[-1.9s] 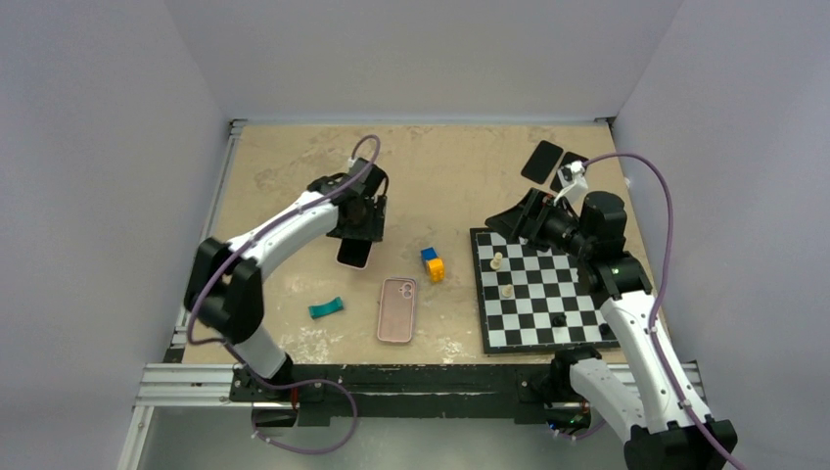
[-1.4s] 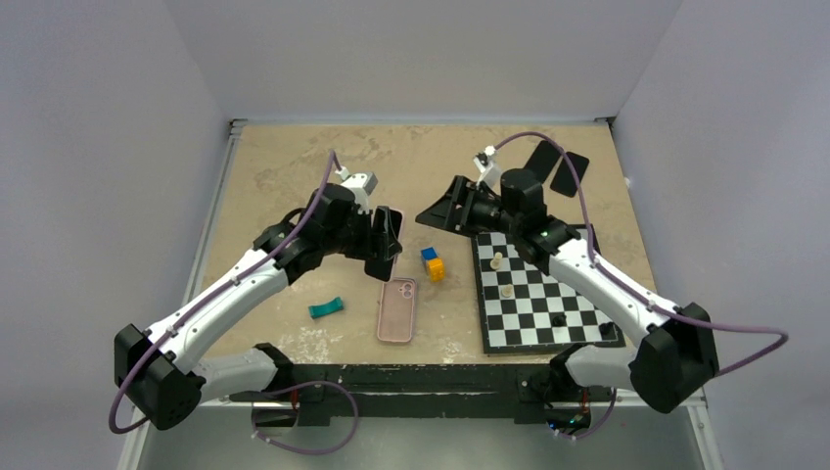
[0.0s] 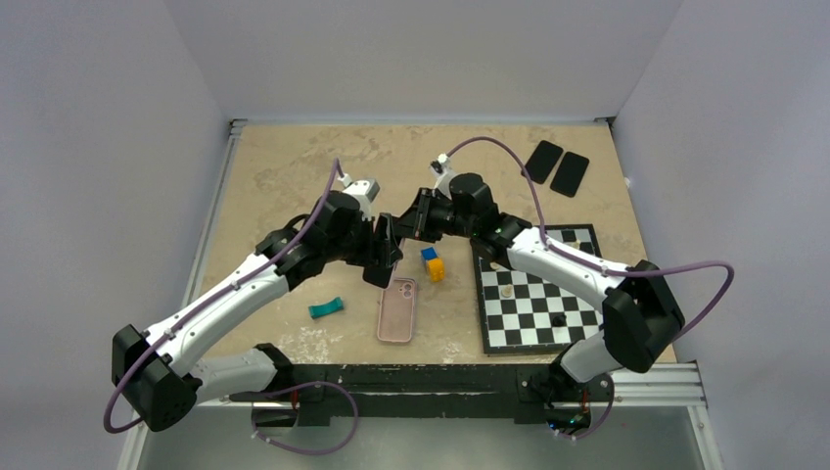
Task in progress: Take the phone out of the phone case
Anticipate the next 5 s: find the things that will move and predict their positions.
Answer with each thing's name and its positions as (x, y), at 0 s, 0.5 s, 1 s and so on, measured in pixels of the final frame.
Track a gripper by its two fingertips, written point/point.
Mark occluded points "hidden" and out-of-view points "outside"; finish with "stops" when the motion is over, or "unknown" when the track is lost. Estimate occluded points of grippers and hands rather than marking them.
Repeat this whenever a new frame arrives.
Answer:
black phone: (384, 252) (431, 222) (439, 225) (441, 226) (435, 238) (432, 243) (430, 242) (417, 234) (412, 245) (418, 258) (419, 257)
pink phone case: (384, 252) (431, 222) (439, 225) (441, 226) (435, 238) (432, 243) (430, 242) (417, 234) (412, 245) (418, 258) (419, 257)
robot's left gripper: (372, 250)/(400, 254) (385, 246)/(402, 252) (409, 258)/(415, 262) (418, 260)/(420, 261) (415, 271)/(415, 275) (416, 276)/(416, 281) (417, 277)/(416, 282) (401, 257)/(404, 258) (383, 257)/(396, 279) (371, 238)/(386, 262) (406, 230)/(407, 231)
robot's right gripper: (390, 229)/(392, 230) (445, 196)/(447, 196) (446, 202)/(446, 201) (446, 203)/(445, 202) (431, 212)/(430, 211) (433, 217)/(430, 217) (421, 211)/(418, 212) (413, 208)/(409, 207) (406, 216)/(402, 214) (401, 227)/(399, 227) (401, 224)/(400, 224)

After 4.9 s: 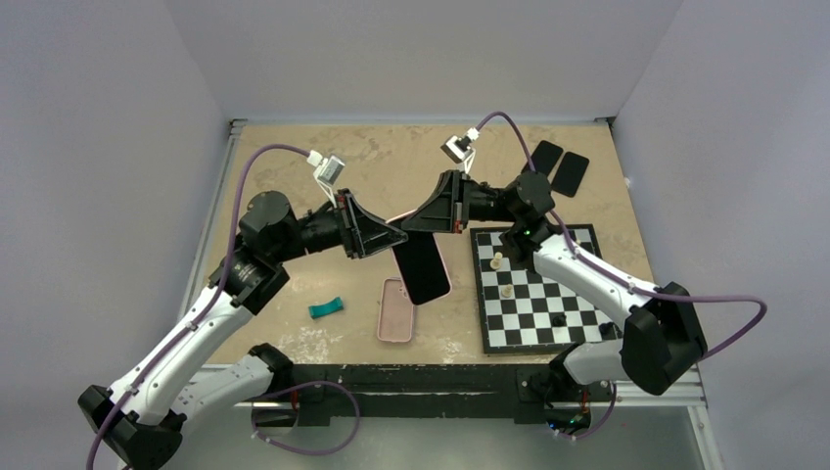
black phone: (419, 257) (421, 254) (420, 240) (418, 224) (416, 215) (414, 217) (404, 221) (397, 216) (392, 209) (390, 212) (390, 219)
pink phone case: (419, 257) (421, 254) (420, 240) (418, 224) (416, 215) (414, 217) (404, 221) (397, 216) (392, 209) (390, 212) (390, 219)
robot's left gripper: (405, 231)/(407, 233) (411, 228)/(412, 228) (396, 209)/(397, 209) (398, 191)/(399, 190) (398, 191)/(398, 189) (398, 193)/(398, 192) (396, 195)/(397, 192) (399, 195)/(400, 194) (391, 182)/(390, 181) (387, 174)/(385, 173) (392, 185)/(392, 183)
robot's right gripper: (401, 226)/(399, 226) (417, 224)/(414, 217) (439, 233)/(444, 226) (444, 257)/(442, 250) (443, 256)/(440, 251) (440, 258)/(437, 254) (430, 259)/(428, 257) (426, 261)/(423, 258) (417, 249)/(413, 244) (403, 236)/(401, 232) (422, 248)/(426, 235)

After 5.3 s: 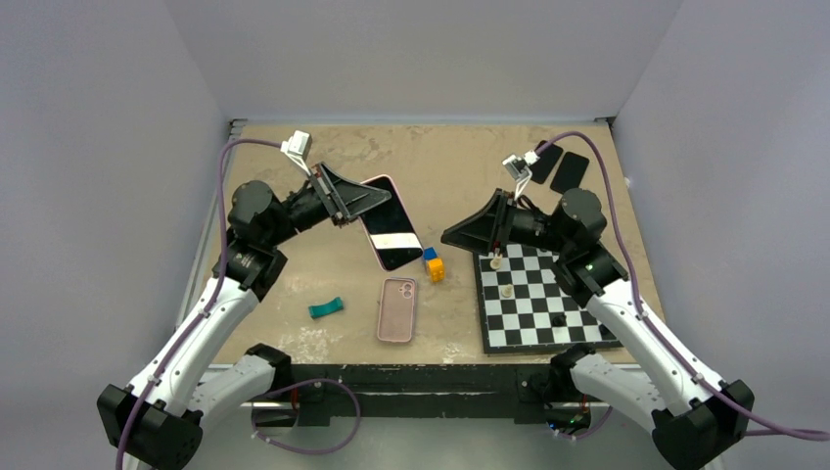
black phone: (390, 223) (389, 224) (387, 225) (388, 224) (397, 218) (411, 214) (409, 213) (411, 210) (424, 203) (437, 200) (438, 202)
pink phone case: (390, 223) (389, 224) (387, 225) (388, 224) (397, 218) (411, 214) (408, 213) (398, 213) (374, 228) (386, 302) (390, 305)
robot's left gripper: (388, 193)/(389, 192) (388, 194)/(389, 193) (391, 196)/(391, 194) (397, 199)/(398, 197) (386, 214)/(393, 225) (389, 235)/(393, 259) (395, 242)/(397, 251) (398, 224)/(401, 226) (369, 245)/(372, 245) (380, 314)/(383, 314) (389, 312)/(392, 312)
robot's right gripper: (441, 236)/(444, 232) (423, 244)/(424, 242) (409, 249)/(409, 248) (395, 244)/(395, 244) (410, 232)/(409, 233) (418, 233)/(417, 233) (417, 232)/(416, 232) (411, 231)/(411, 231) (431, 216)/(431, 216) (439, 216)/(440, 216) (439, 220)/(440, 220)

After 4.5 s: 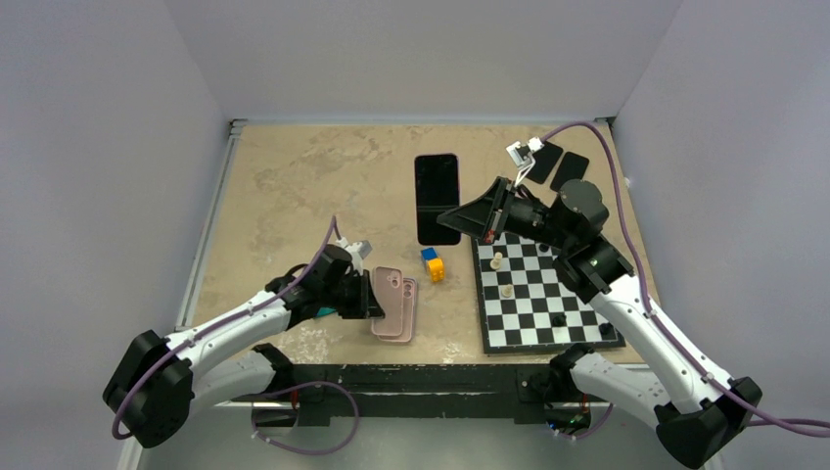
black phone: (437, 200) (438, 202) (438, 205) (439, 206) (449, 200) (486, 173) (502, 158) (514, 148) stops
robot's left gripper: (381, 314)/(383, 314) (389, 312)/(392, 312) (388, 320)/(390, 320) (375, 317)/(400, 317) (366, 303)/(395, 305) (366, 285)/(392, 289) (370, 281)/(394, 287) (371, 273)/(395, 280) stops
robot's right gripper: (439, 216)/(440, 216) (439, 220)/(440, 220) (441, 222)/(441, 221) (441, 223)/(441, 223) (450, 214)/(450, 214) (484, 180)/(484, 181) (500, 154)/(501, 155) (510, 152)/(512, 155) (507, 148)/(518, 161) (512, 141)/(529, 155) (508, 150)/(536, 161)

